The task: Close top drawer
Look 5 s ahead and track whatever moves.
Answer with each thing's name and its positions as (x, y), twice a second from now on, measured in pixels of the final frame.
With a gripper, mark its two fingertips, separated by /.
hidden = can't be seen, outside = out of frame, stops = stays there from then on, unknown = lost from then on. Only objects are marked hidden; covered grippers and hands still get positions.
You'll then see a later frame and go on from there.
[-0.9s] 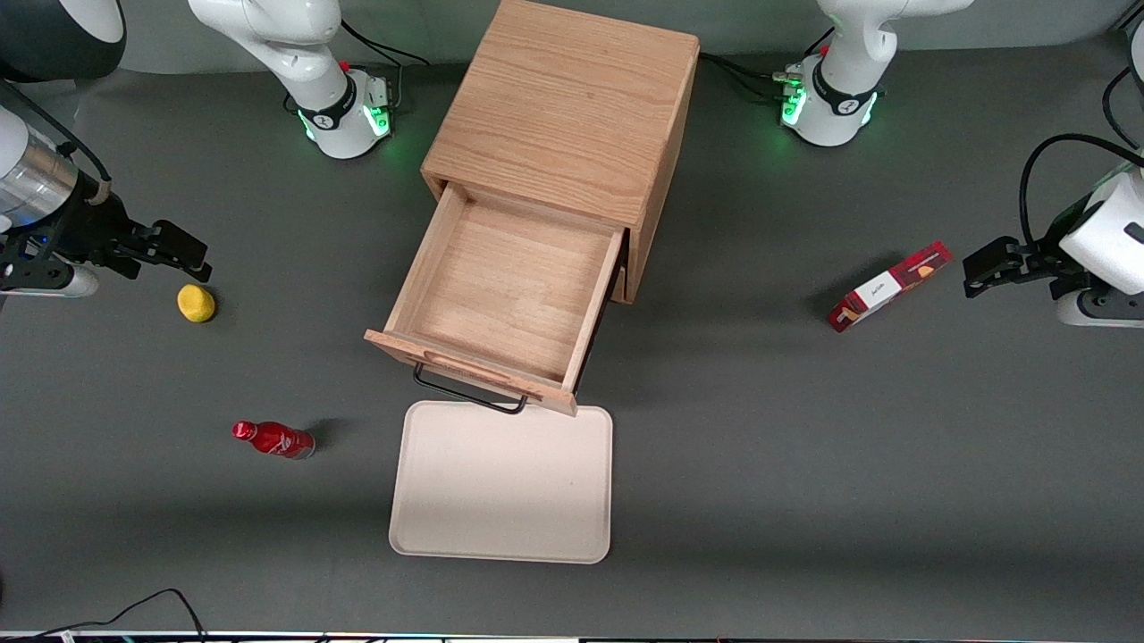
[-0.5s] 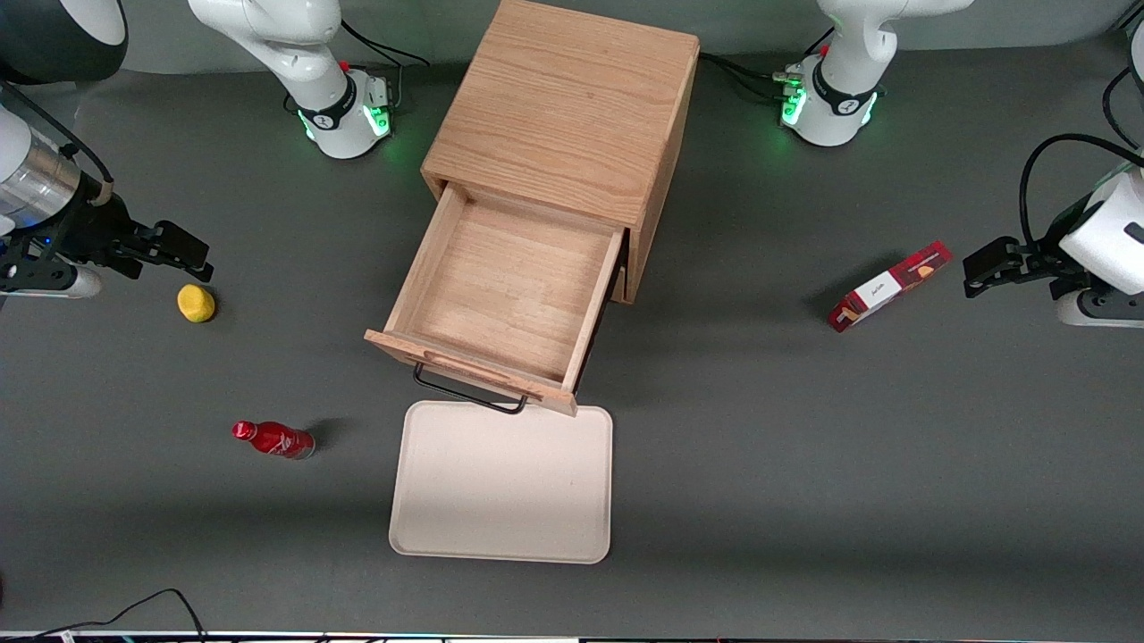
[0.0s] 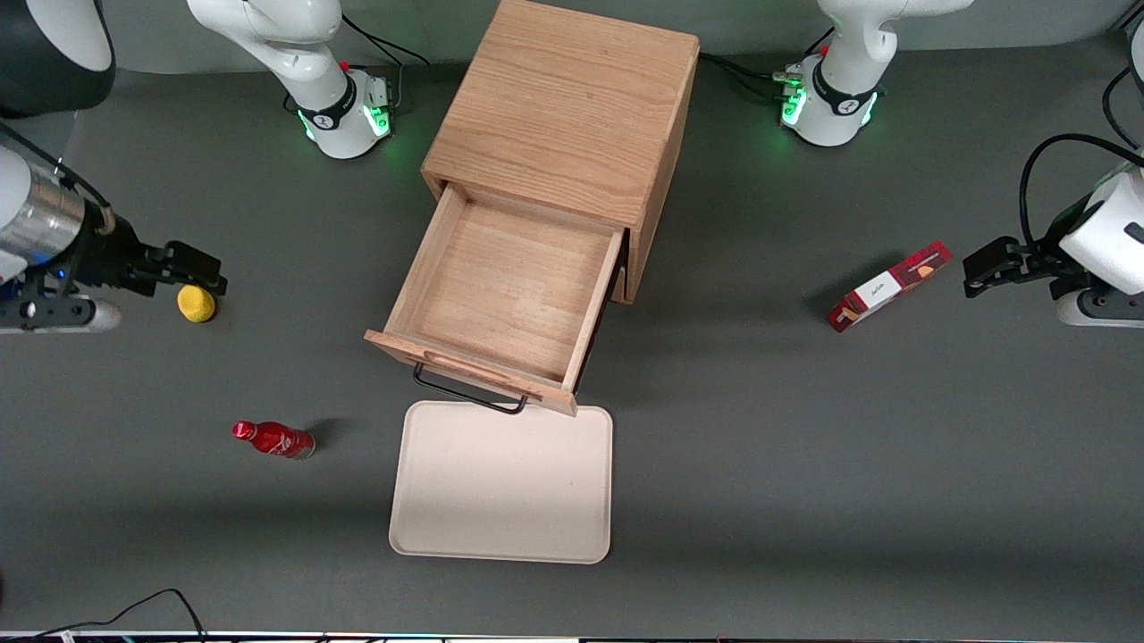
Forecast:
wooden top drawer: (504, 296) (504, 296) (504, 296) (504, 296) (504, 296) (504, 296) (504, 296) (505, 295) (510, 284) (519, 261) (528, 238)
gripper: (158, 291)/(223, 289) (230, 378)/(293, 352) (332, 434)/(378, 384) (397, 443)/(432, 389) (422, 444)/(454, 392) (441, 436)/(471, 385) (436, 438)/(465, 387) (439, 436)/(467, 386) (449, 432)/(476, 382) (456, 408)/(483, 357) (461, 377)/(487, 326)

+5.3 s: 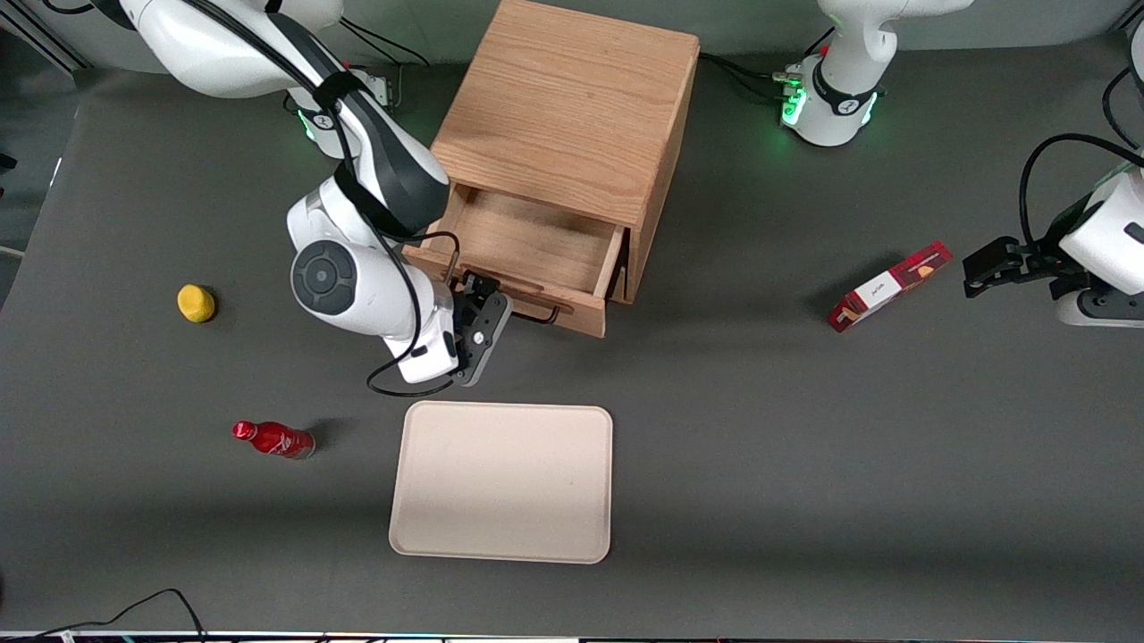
wooden top drawer: (534, 221) (543, 199) (551, 177) (556, 164) stops
gripper: (473, 356)/(498, 305) (484, 334)/(510, 284) (496, 308)/(521, 258) (504, 289)/(529, 239) (504, 287)/(530, 238) (507, 281)/(534, 232) (493, 266)/(522, 214) (430, 287)/(469, 236) (267, 309)/(321, 272) (125, 259)/(189, 238) (121, 251)/(189, 241)

